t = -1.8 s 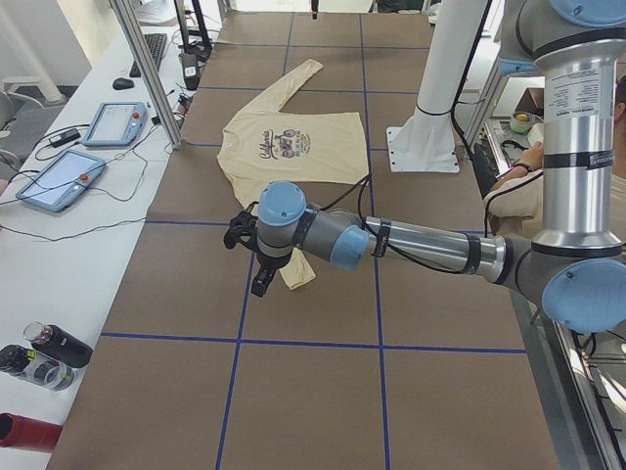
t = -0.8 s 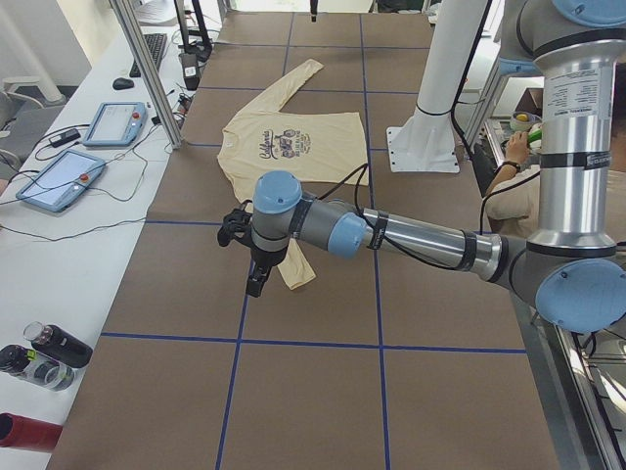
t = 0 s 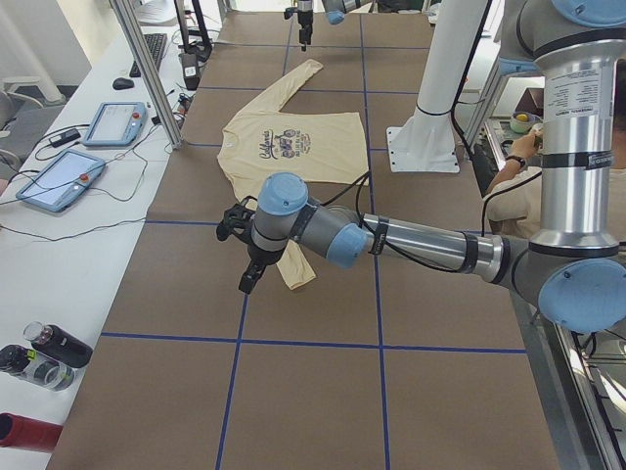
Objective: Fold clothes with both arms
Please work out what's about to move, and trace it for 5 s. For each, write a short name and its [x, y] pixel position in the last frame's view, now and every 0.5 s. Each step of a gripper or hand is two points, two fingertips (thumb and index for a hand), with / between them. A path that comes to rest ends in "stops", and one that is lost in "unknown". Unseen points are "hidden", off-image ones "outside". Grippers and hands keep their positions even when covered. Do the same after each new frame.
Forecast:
hand on the right: outside outside outside [513, 166]/[508, 170] [511, 157]/[504, 163] [509, 152]/[502, 157] [511, 156]/[505, 161] [513, 160]/[507, 164] [512, 162]/[505, 166] [510, 165]/[503, 169] [508, 166]/[501, 170]
robot's left gripper: [249, 290]/[266, 262] [247, 286]/[266, 259] [248, 284]/[266, 257] [248, 283]/[266, 256] [248, 283]/[267, 255] [249, 284]/[267, 256] [248, 283]/[267, 255] [247, 269]/[267, 243] [245, 265]/[265, 239] [248, 266]/[268, 239] [250, 267]/[269, 240]
robot's right gripper: [304, 51]/[309, 45] [308, 60]/[312, 54] [309, 61]/[313, 56] [309, 62]/[313, 57] [309, 63]/[313, 58] [310, 63]/[313, 60] [308, 60]/[308, 60] [289, 55]/[290, 55] [265, 74]/[265, 74] [257, 105]/[257, 105] [271, 133]/[272, 133]

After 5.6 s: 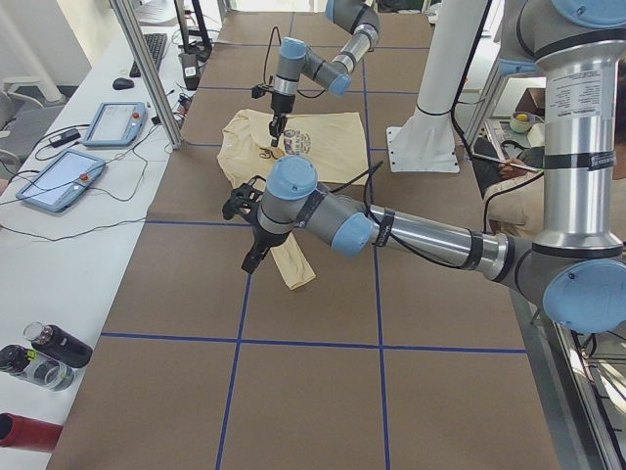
robot's left gripper: [251, 268]/[270, 241] [251, 268]/[270, 241] [252, 268]/[271, 241] [261, 265]/[276, 236] [276, 273]/[289, 247] [281, 293]/[294, 268] [284, 293]/[296, 270] [284, 292]/[293, 276] [285, 292]/[292, 279] [289, 285]/[289, 285] [284, 250]/[284, 250]
robot's right gripper: [273, 148]/[273, 148] [265, 151]/[265, 151] [259, 154]/[263, 151] [263, 146]/[271, 142] [278, 122]/[285, 118] [283, 114]/[290, 110] [286, 111]/[293, 107] [288, 111]/[294, 107] [288, 112]/[295, 107] [289, 113]/[295, 109] [290, 100]/[297, 96]

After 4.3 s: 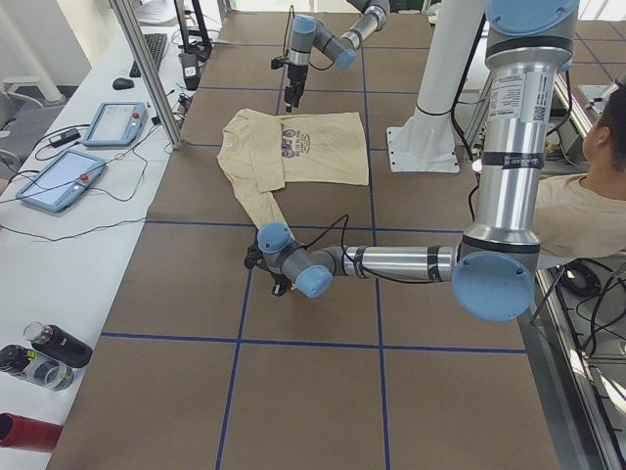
hand on the left: outside outside outside outside [547, 139]/[544, 131] [546, 138]/[542, 131] [547, 140]/[543, 133] [554, 153]/[551, 145] [545, 160]/[542, 152] [518, 160]/[514, 152] [491, 160]/[486, 152]
robot's left gripper: [288, 289]/[290, 284] [287, 268]/[287, 268] [262, 207]/[262, 207] [261, 143]/[261, 143] [267, 110]/[267, 110] [264, 98]/[264, 98] [270, 95]/[270, 95] [272, 93]/[272, 93] [274, 91]/[274, 89] [278, 97]/[277, 82] [286, 117]/[287, 99]
robot's right gripper: [289, 113]/[295, 109] [288, 107]/[295, 103] [293, 89]/[298, 84] [293, 75]/[297, 69] [294, 69]/[297, 63] [293, 69]/[297, 63] [293, 69]/[297, 63] [292, 66]/[297, 60] [292, 65]/[297, 59] [293, 66]/[298, 60] [303, 83]/[311, 78]

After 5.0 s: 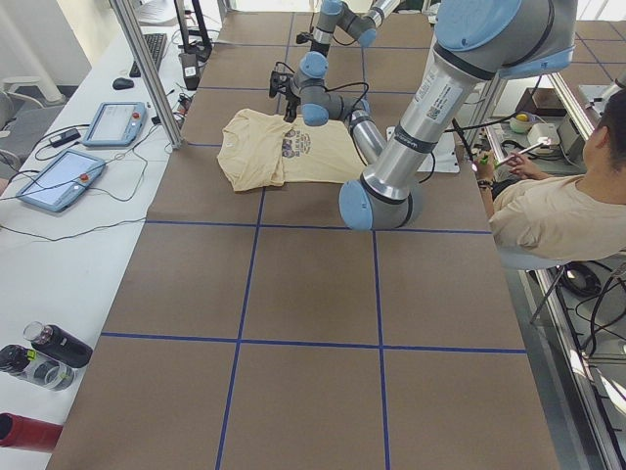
hand on the left: [490, 160]/[484, 152] [491, 158]/[485, 150] [491, 156]/[486, 148] [498, 156]/[494, 148] [503, 156]/[500, 148] [506, 155]/[503, 147] [508, 154]/[506, 145] [512, 153]/[509, 144] [516, 151]/[512, 142] stops
hand on the right: [515, 154]/[507, 161] [519, 149]/[510, 159] [523, 145]/[512, 157] [518, 155]/[508, 162] [516, 160]/[506, 164] [517, 160]/[508, 164] [519, 160]/[510, 164] [521, 158]/[512, 164] [525, 157]/[515, 162] stops
robot's left gripper: [286, 118]/[288, 100] [282, 132]/[285, 113] [282, 133]/[286, 114] [283, 133]/[287, 113] [283, 134]/[287, 113] [283, 134]/[287, 114] [284, 136]/[286, 116] [308, 155]/[306, 133] [344, 172]/[338, 151] [365, 185]/[357, 167] [366, 187]/[361, 175]
robot's right gripper: [304, 84]/[312, 80] [327, 102]/[336, 98] [344, 113]/[353, 109] [350, 117]/[359, 112] [353, 117]/[360, 113] [358, 116]/[358, 116] [360, 111]/[360, 111] [363, 108]/[364, 108] stops

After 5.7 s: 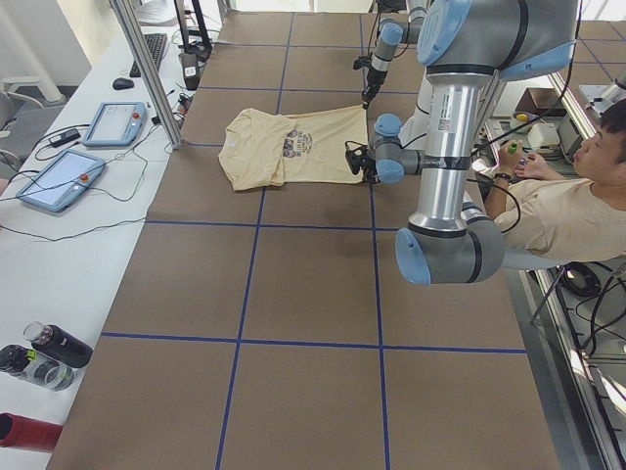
pale yellow long-sleeve shirt: [292, 147] [297, 144] [294, 143] [288, 144] [281, 145] [275, 147] [271, 149] stops
robot's left gripper: [365, 179]/[365, 179] [373, 166]/[372, 165] [364, 149]/[364, 149] [315, 155]/[315, 154] [288, 154]/[287, 154] [266, 158]/[265, 158] [247, 164]/[247, 163] [240, 173]/[240, 172] [237, 176]/[237, 175] [236, 177]/[236, 175] [239, 178]/[234, 162]
robot's right gripper: [365, 109]/[365, 109] [372, 102]/[372, 101] [365, 94]/[366, 94] [327, 87]/[327, 87] [295, 79]/[295, 79] [269, 88]/[269, 88] [256, 102]/[257, 101] [256, 109]/[257, 109] [257, 112]/[257, 112] [253, 114]/[257, 111] [246, 108]/[257, 103]

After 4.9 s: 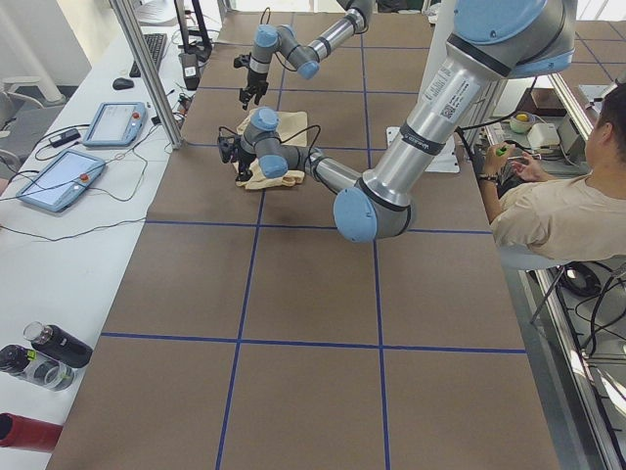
pale yellow long-sleeve shirt: [269, 151] [269, 151] [269, 151] [269, 151] [269, 151] [269, 151] [269, 151] [269, 151] [282, 148] [301, 144] [319, 140]
hand on the right: [522, 155]/[512, 162] [522, 153]/[512, 161] [525, 156]/[515, 161] [527, 156]/[518, 162] [529, 155]/[520, 161] [533, 152]/[526, 158] stops
robot's left gripper: [237, 180]/[234, 167] [247, 166]/[242, 143] [253, 152]/[249, 127] [255, 147]/[251, 122] [253, 147]/[249, 122] [252, 151]/[249, 126] [252, 152]/[248, 127] [251, 153]/[248, 128] [252, 156]/[248, 131] [256, 144]/[254, 118] [269, 144]/[266, 119]
robot's right gripper: [246, 111]/[256, 106] [260, 93]/[272, 90] [278, 92]/[292, 90] [291, 100]/[307, 101] [301, 111]/[315, 110] [302, 113]/[313, 113] [299, 114]/[311, 114] [298, 116]/[309, 116] [303, 116]/[303, 116] [323, 109]/[324, 109] [377, 117]/[378, 116]

